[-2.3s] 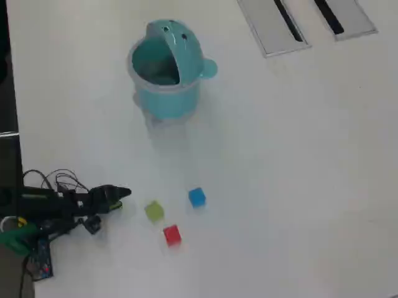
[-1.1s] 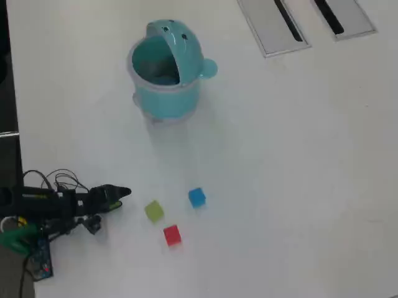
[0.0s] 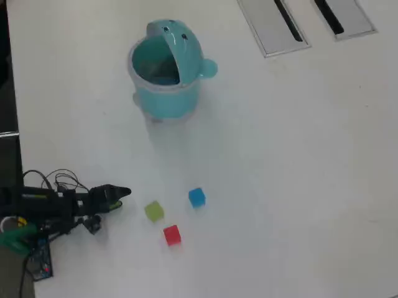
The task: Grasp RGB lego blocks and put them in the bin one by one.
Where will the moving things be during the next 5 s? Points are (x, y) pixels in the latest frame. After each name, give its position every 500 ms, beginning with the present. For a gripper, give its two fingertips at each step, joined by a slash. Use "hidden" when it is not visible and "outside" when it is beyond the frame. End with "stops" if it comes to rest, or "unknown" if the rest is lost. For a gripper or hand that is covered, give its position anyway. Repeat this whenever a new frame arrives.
red block: (172, 235) (172, 235) (172, 235) (172, 235) (172, 235) (172, 235) (172, 235) (173, 236) (174, 240) (175, 244) (178, 242)
gripper: (130, 192)/(122, 201) (130, 194)/(122, 202) (133, 207)/(125, 217) (135, 204)/(130, 219) (138, 202)/(135, 218) (158, 207)/(156, 222) (167, 230)/(165, 246) (168, 224)/(168, 239) (180, 232)/(180, 248) (180, 239)/(180, 252) (183, 240)/(182, 250)

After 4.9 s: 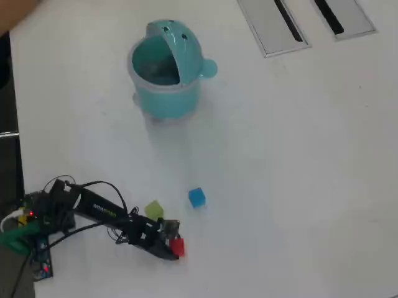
red block: (177, 247) (182, 220) (169, 189) (150, 159) (136, 138) (132, 118) (139, 94) (147, 70) (145, 61) (144, 55) (153, 72)
gripper: (182, 241)/(181, 251) (188, 212)/(187, 222) (174, 181)/(174, 192) (151, 149)/(155, 159) (135, 129)/(141, 136) (131, 112)/(138, 117) (142, 83)/(150, 86) (146, 61)/(153, 64) (141, 55)/(149, 57) (141, 48)/(150, 50) (139, 47)/(152, 51)

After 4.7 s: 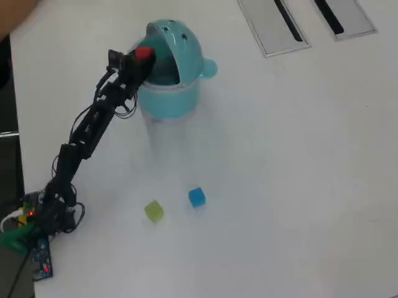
red block: (145, 55) (159, 84) (159, 84) hidden (159, 84) stops
gripper: (140, 47)/(150, 49) (140, 52)/(153, 55) (147, 55)/(161, 63) (152, 58)/(165, 68) (144, 67)/(157, 78) (137, 74)/(150, 84) (161, 95)/(172, 106) (177, 119)/(185, 132) (188, 143)/(195, 156) (188, 150)/(193, 164) (178, 164)/(185, 177)

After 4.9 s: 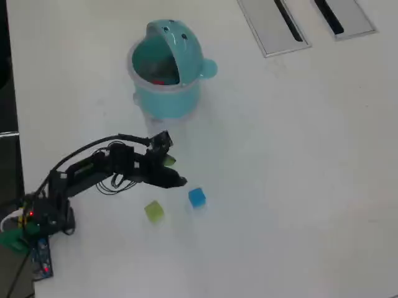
green block: (154, 211) (154, 211) (154, 211) (154, 211) (154, 211) (154, 211) (153, 210) (154, 209) (159, 206) (171, 188) (162, 147)
gripper: (179, 163)/(186, 176) (169, 167)/(176, 180) (169, 188)/(175, 201) (148, 196)/(155, 208) (141, 199)/(149, 211) (143, 201)/(152, 212) (146, 202)/(154, 212) (151, 204)/(157, 212) (158, 200)/(162, 207) (173, 181)/(176, 189) (163, 140)/(167, 149)

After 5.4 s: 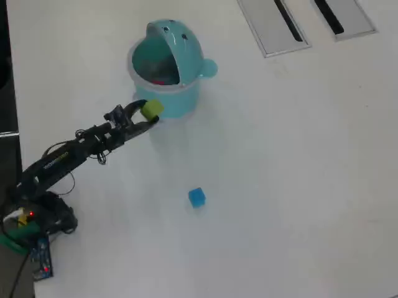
green block: (152, 110) (126, 66) (134, 62) (144, 59) hidden hidden hidden hidden hidden hidden hidden
gripper: (148, 100)/(155, 109) (120, 57)/(130, 64) (127, 55)/(136, 62) (139, 51)/(148, 58) (142, 51)/(152, 58) (144, 59)/(155, 66) (159, 103)/(168, 113) (168, 145)/(175, 155) (176, 171)/(183, 181) (186, 182)/(193, 192) (189, 186)/(195, 196)

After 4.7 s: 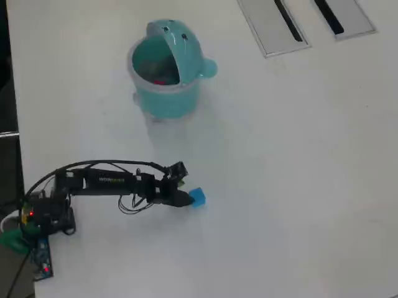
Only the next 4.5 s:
blue block: (197, 197) (197, 197) (197, 197) (197, 174) (196, 151) (171, 127) (146, 103) (129, 78) (135, 71) (140, 69)
gripper: (186, 185)/(192, 196) (193, 188)/(199, 198) (198, 190)/(203, 200) (202, 190)/(204, 198) (199, 142)/(201, 152) (171, 115)/(175, 124) (143, 92)/(150, 100) (121, 63)/(131, 69) (131, 60)/(140, 66) (135, 57)/(144, 63)

